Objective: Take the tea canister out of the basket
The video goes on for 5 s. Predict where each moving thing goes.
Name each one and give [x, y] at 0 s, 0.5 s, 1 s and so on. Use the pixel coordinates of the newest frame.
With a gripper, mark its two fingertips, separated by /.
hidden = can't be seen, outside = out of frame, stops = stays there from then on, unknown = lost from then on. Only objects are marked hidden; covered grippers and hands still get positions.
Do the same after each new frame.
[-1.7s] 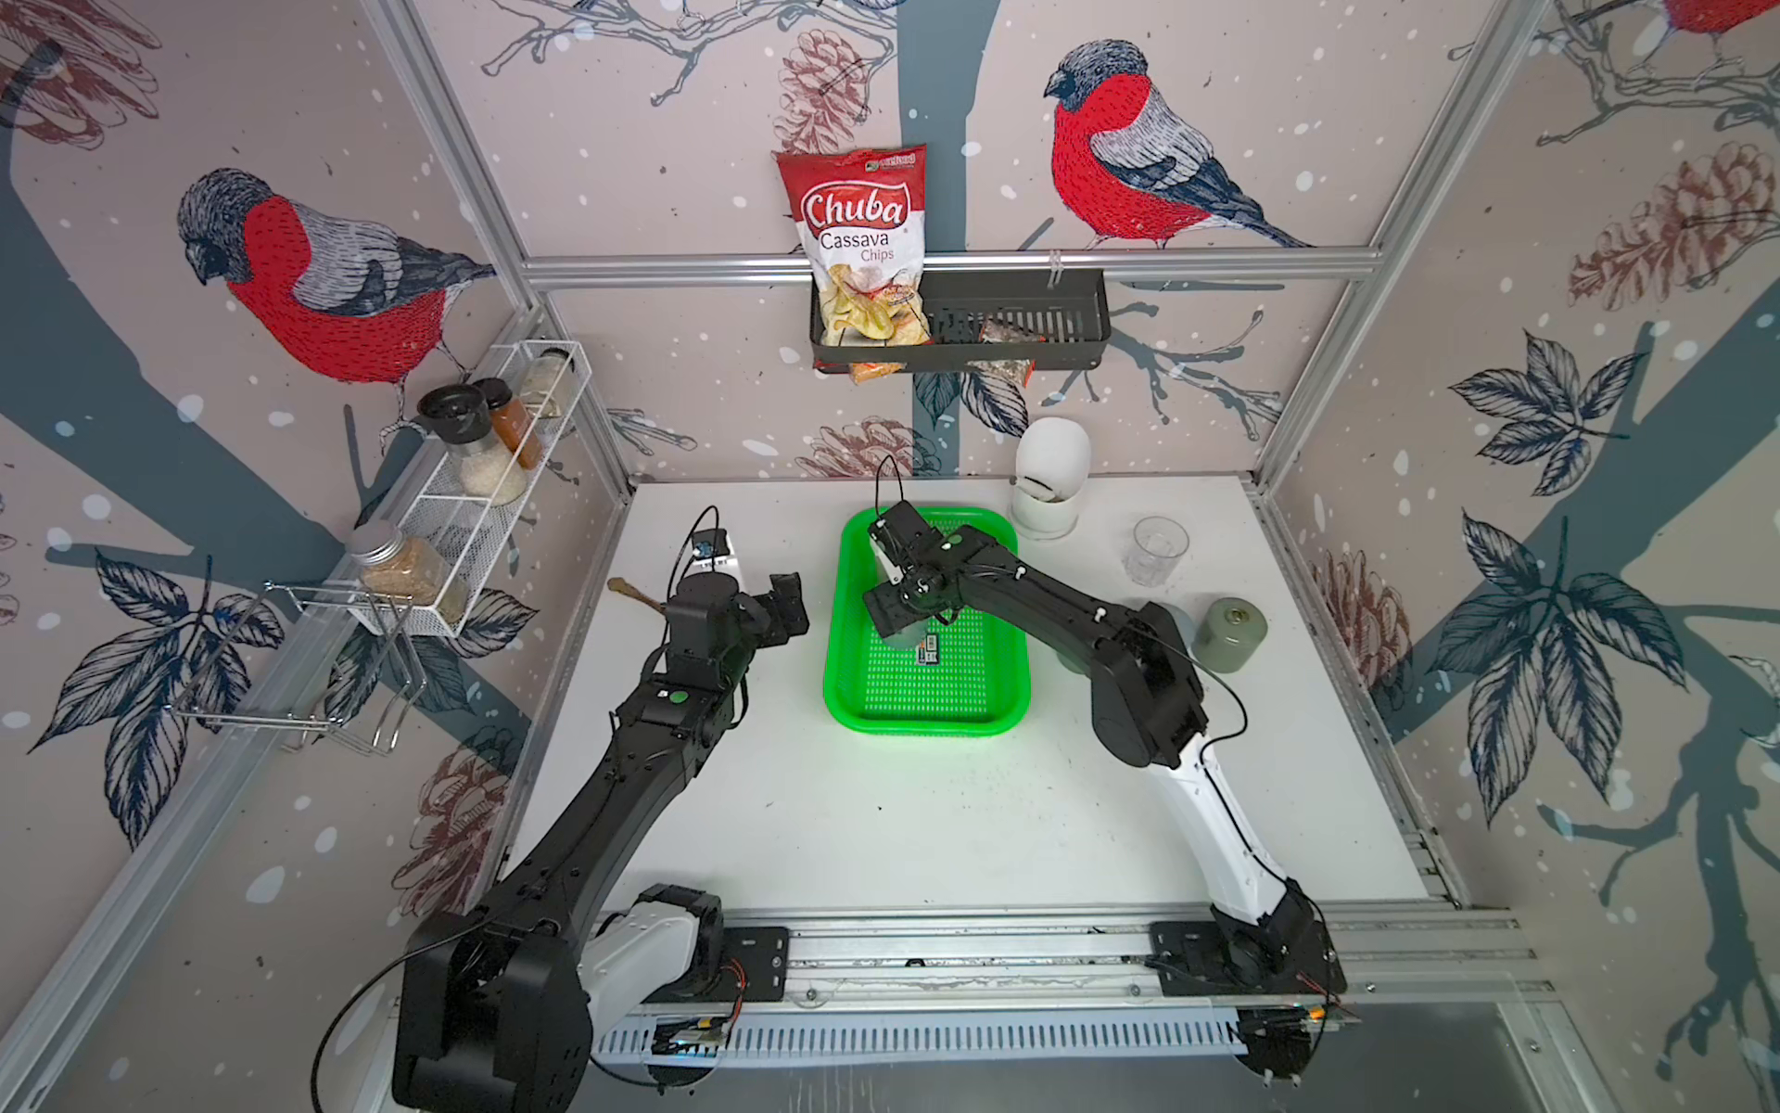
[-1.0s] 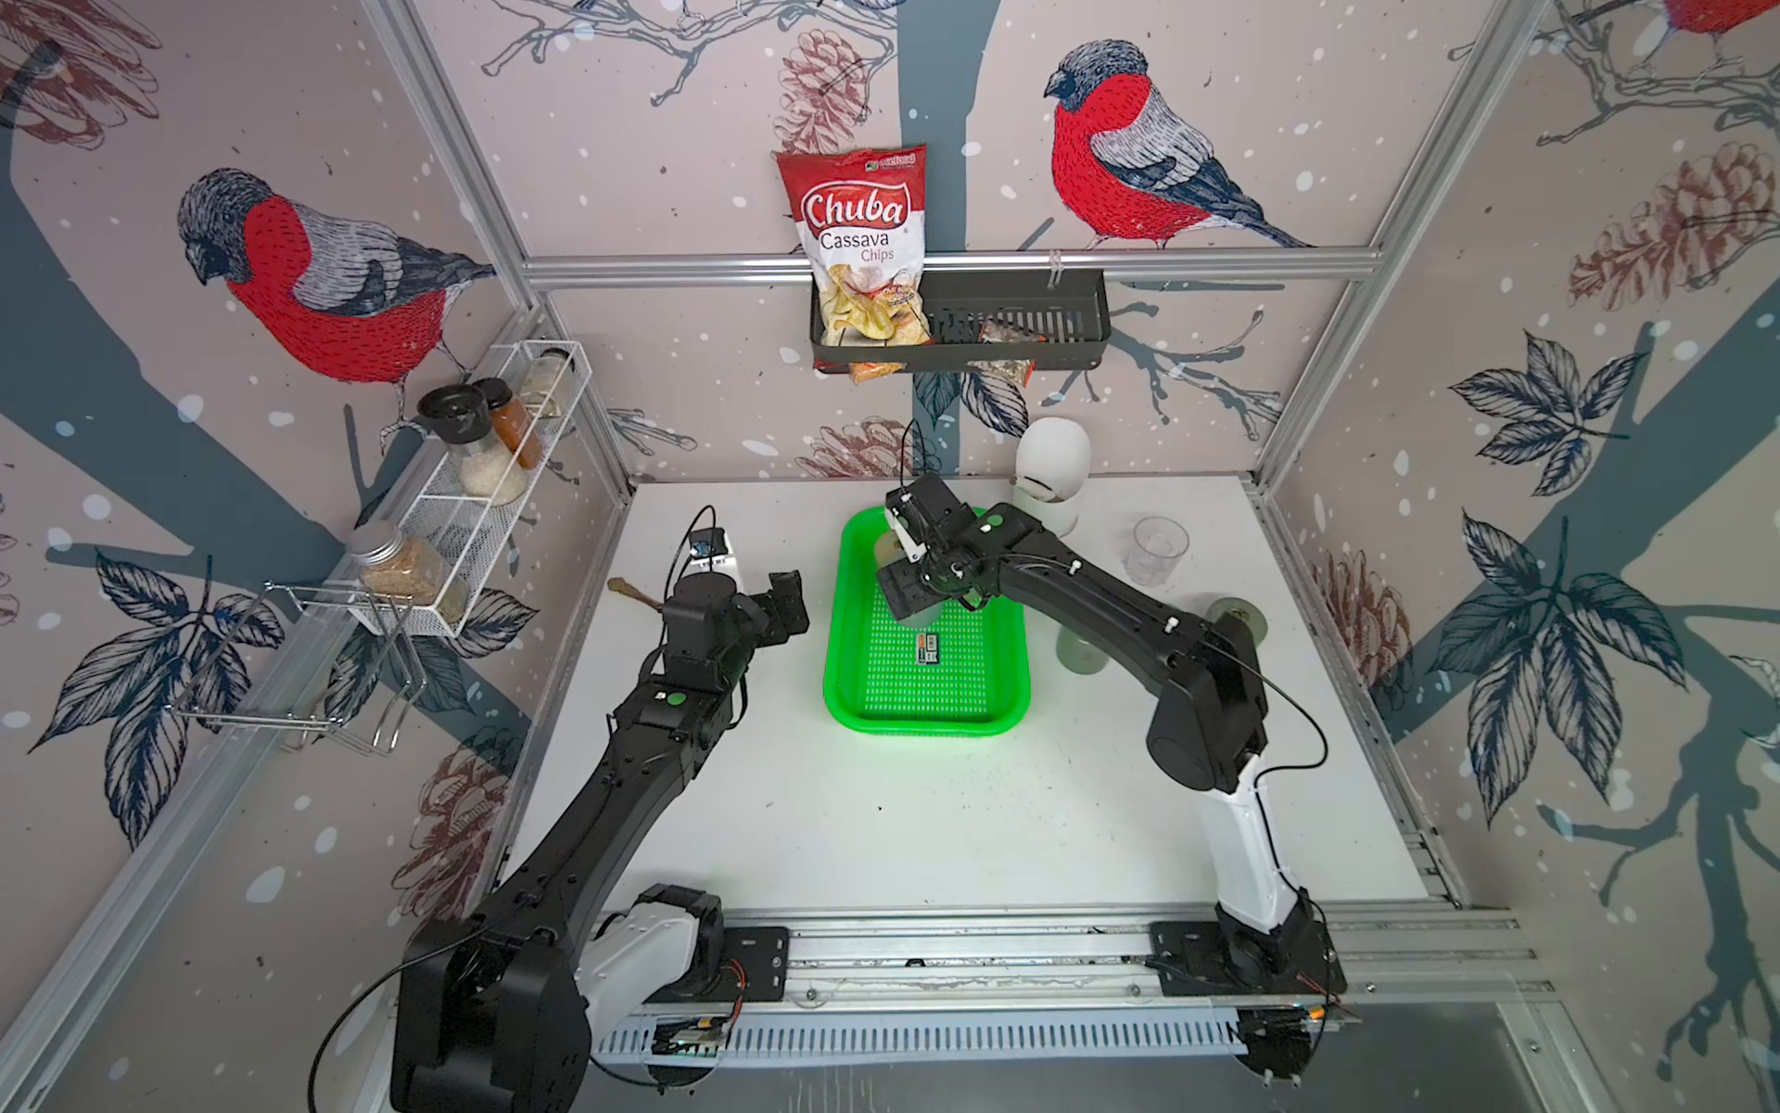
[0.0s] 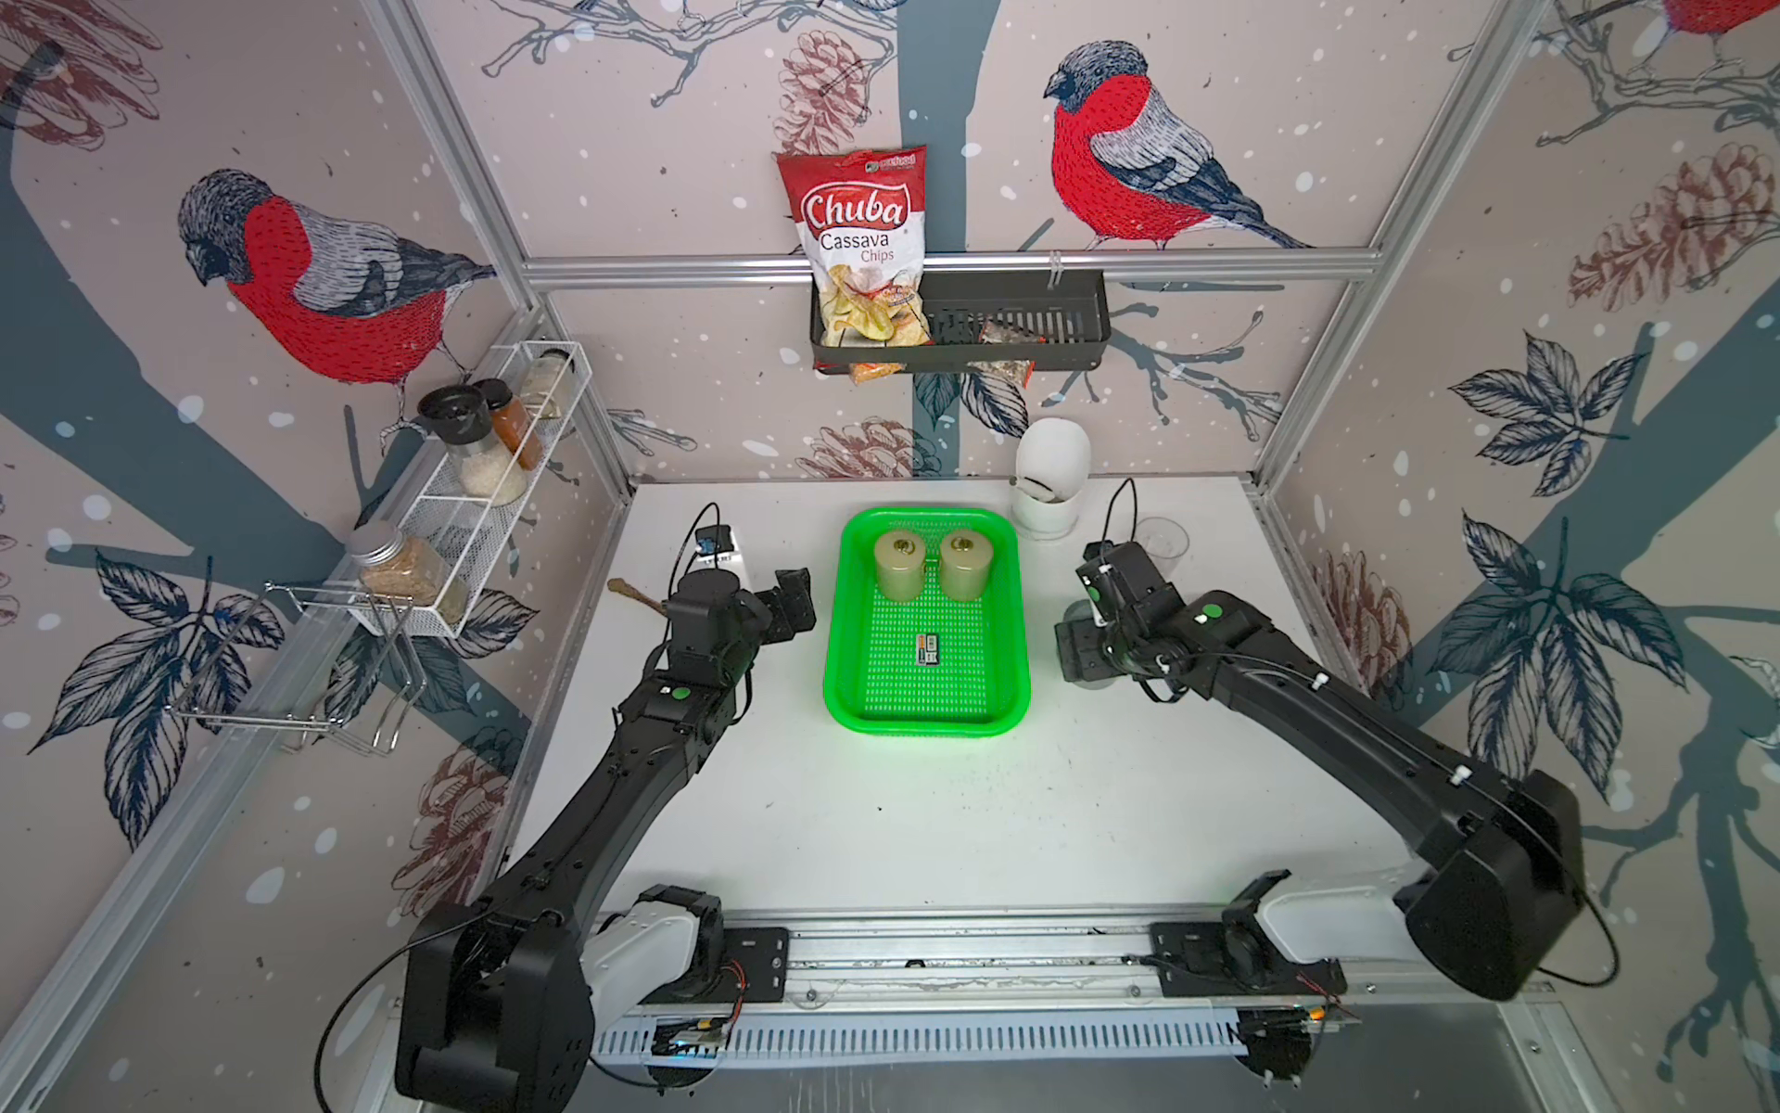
robot's right gripper: [1062, 648]/[1124, 638] [1075, 679]/[1134, 675] [1068, 685]/[1126, 682] [1066, 683]/[1123, 681] [1064, 682]/[1123, 680] [1062, 681]/[1129, 678] [1064, 645]/[1135, 642] [1002, 577]/[1070, 566] [945, 543]/[1004, 531] [937, 555]/[993, 543] [931, 555]/[984, 541]

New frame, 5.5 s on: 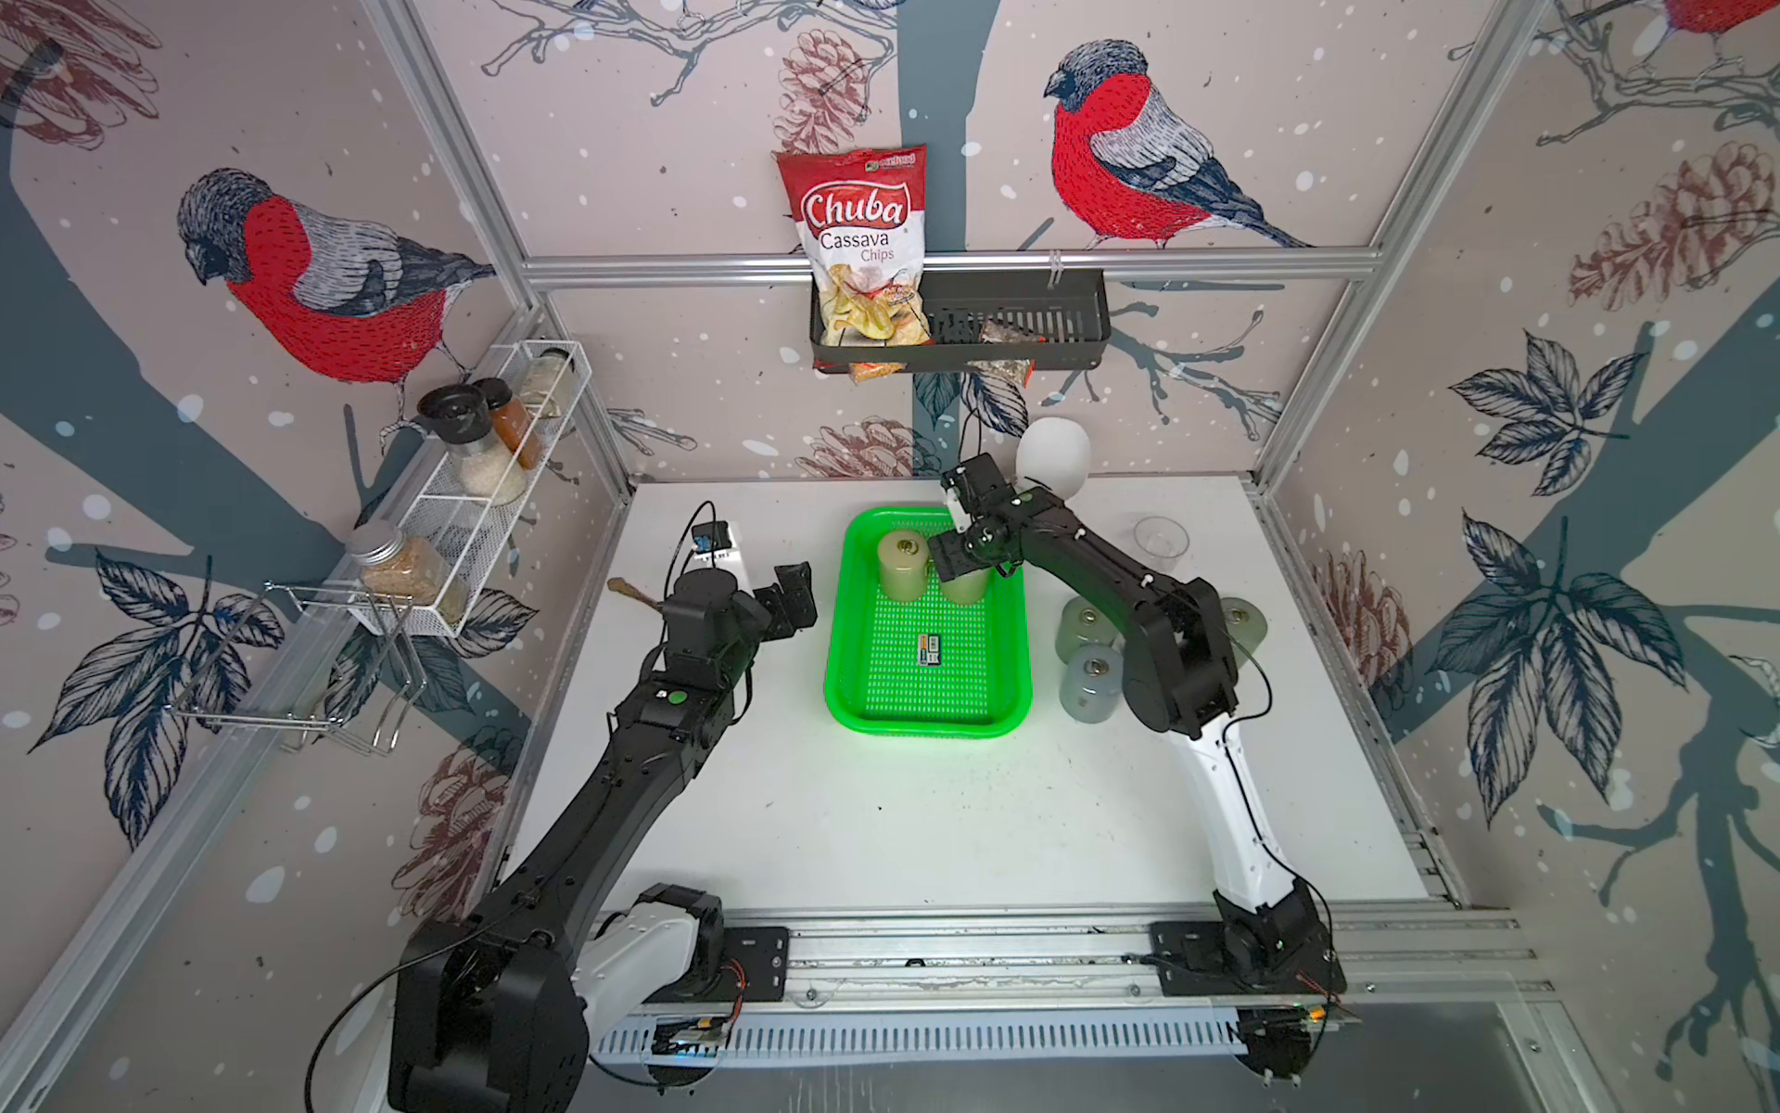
beige tea canister: [965, 568] [962, 568] [961, 570] [957, 576] [957, 556] [1026, 543] [1132, 634] [1166, 688] [1159, 694] stops
robot's right gripper: [936, 565]/[983, 550] [935, 567]/[981, 551] [929, 578]/[979, 559] [933, 585]/[977, 567] [929, 562]/[977, 541] [996, 557]/[1053, 538] [1148, 633]/[1214, 638] [1143, 678]/[1204, 690] [1136, 683]/[1196, 697] stops

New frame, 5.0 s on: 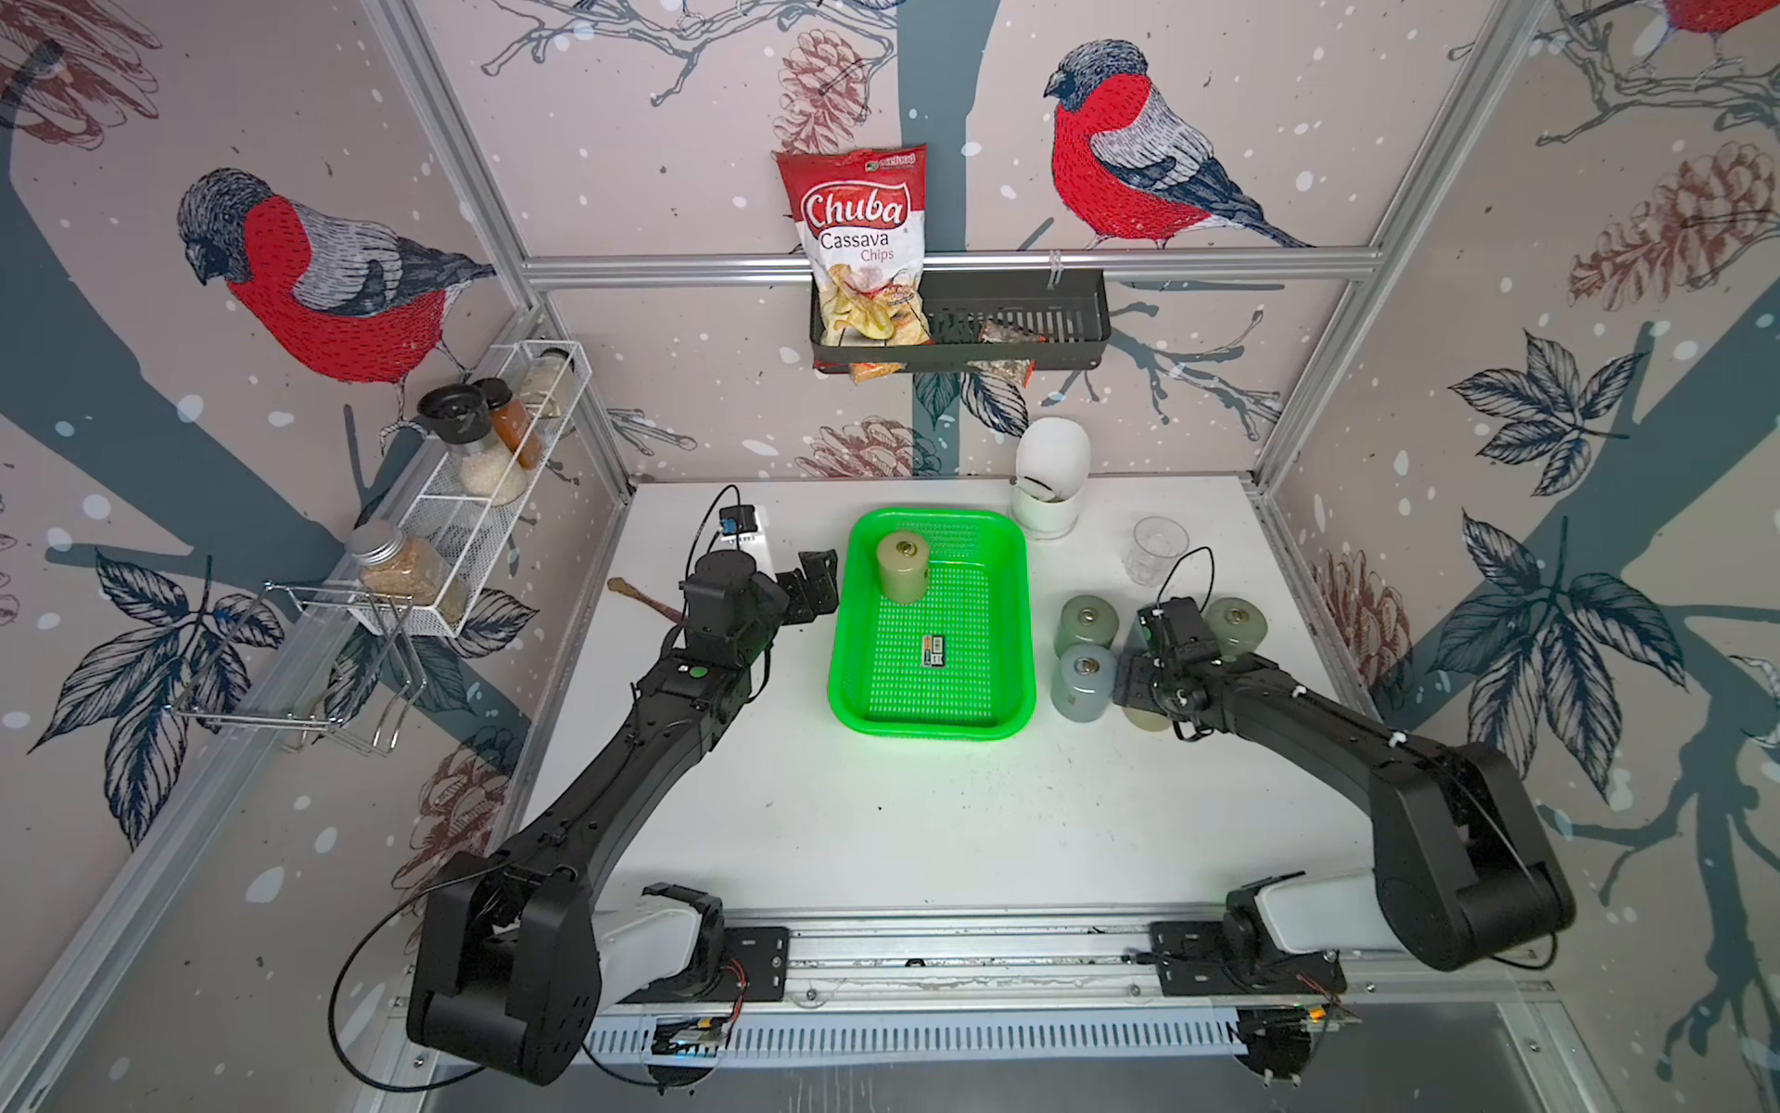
beige tea canister: [901, 565] [901, 565] [901, 565] [901, 565] [901, 565] [901, 565] [901, 565] [901, 565] [903, 565] [915, 568] [1008, 540]
robot's left gripper: [770, 563]/[834, 555] [763, 560]/[828, 551] [760, 557]/[826, 548] [748, 555]/[816, 544] [735, 562]/[805, 551] stops
robot's right gripper: [1126, 683]/[1185, 696] [1119, 669]/[1189, 684] [1124, 620]/[1198, 633] [1006, 591]/[1075, 576] [904, 565]/[959, 537] [880, 575]/[930, 547] [877, 580]/[926, 554] [880, 574]/[918, 552] [878, 581]/[918, 556] [895, 582]/[937, 556] [963, 538]/[1016, 516]

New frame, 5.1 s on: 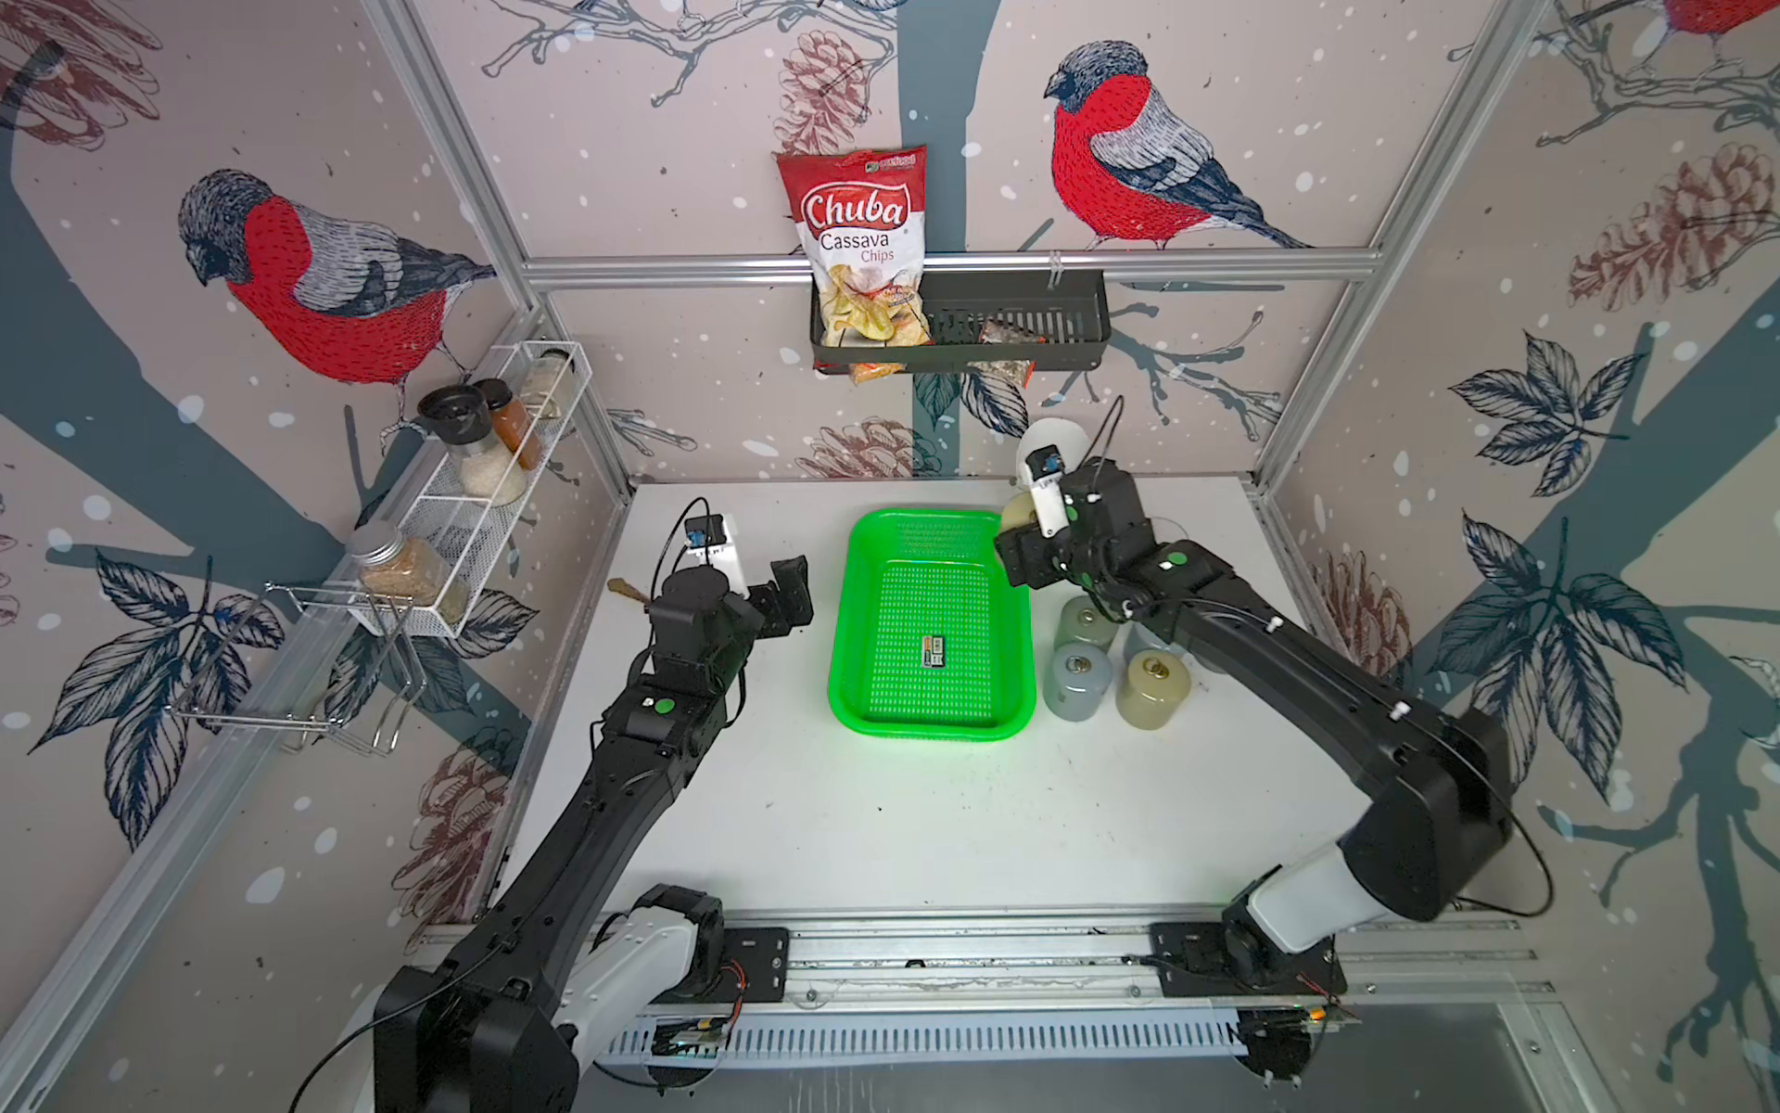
beige tea canister: [1026, 534] [1185, 593] [1229, 671] [1226, 680] [1224, 687] [1221, 687] [1221, 687] [1221, 687] [1223, 690] [1229, 690] hidden
robot's left gripper: [733, 569]/[803, 560] [746, 564]/[814, 556] [754, 560]/[821, 554] [753, 566]/[820, 560] [754, 566]/[821, 561] [753, 566]/[820, 561] [753, 564]/[820, 558] [752, 559]/[820, 553] [750, 556]/[818, 550] [729, 571]/[800, 565] [684, 611]/[755, 597]
robot's right gripper: [996, 541]/[1052, 521] [1154, 591]/[1222, 595] [1211, 650]/[1274, 676] [1218, 659]/[1279, 690] [1216, 672]/[1276, 703] [1210, 675]/[1268, 705] [1207, 676]/[1266, 705] [1205, 670]/[1268, 702] [1213, 644]/[1278, 679] [1243, 580]/[1318, 619] [1137, 566]/[1212, 575]

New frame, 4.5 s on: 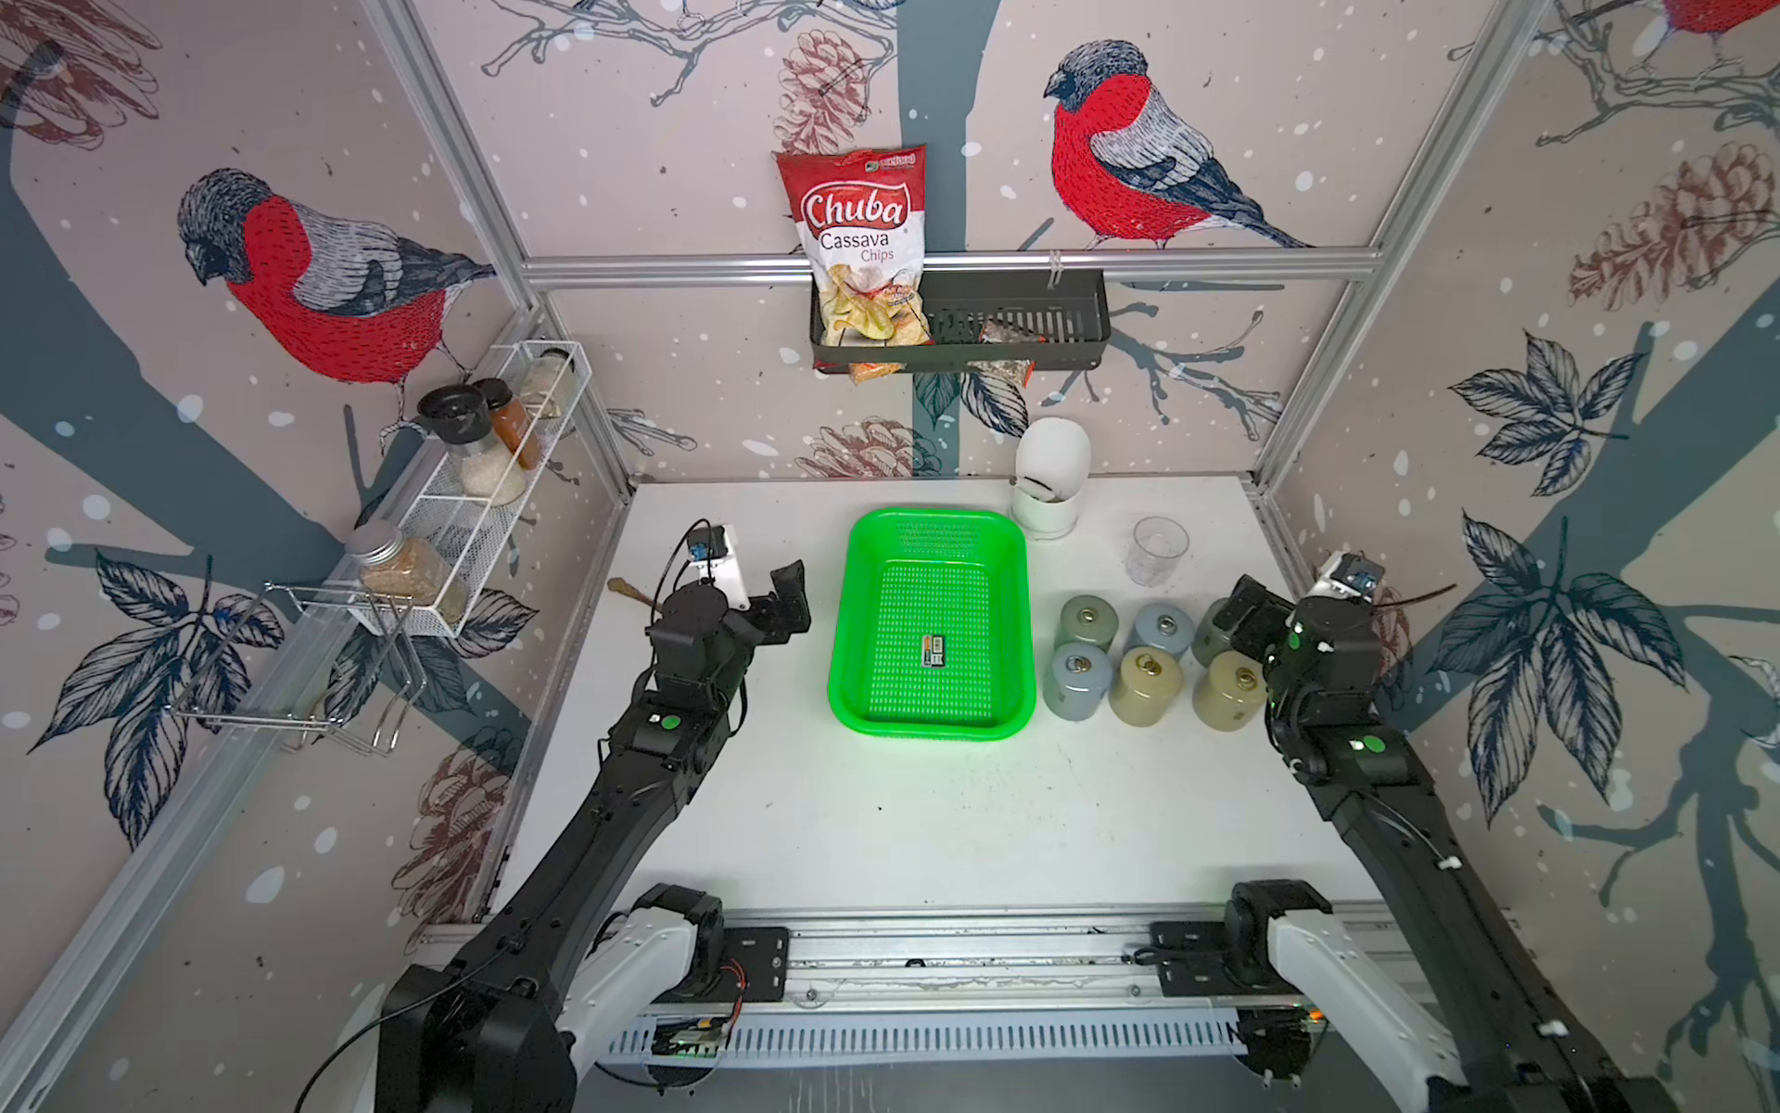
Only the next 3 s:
robot's left gripper: [729, 571]/[800, 565] [684, 611]/[755, 597] [688, 634]/[757, 627] stops
robot's right gripper: [1243, 580]/[1318, 618] [1137, 566]/[1212, 575] [1199, 600]/[1273, 620] [1175, 618]/[1245, 630] stops

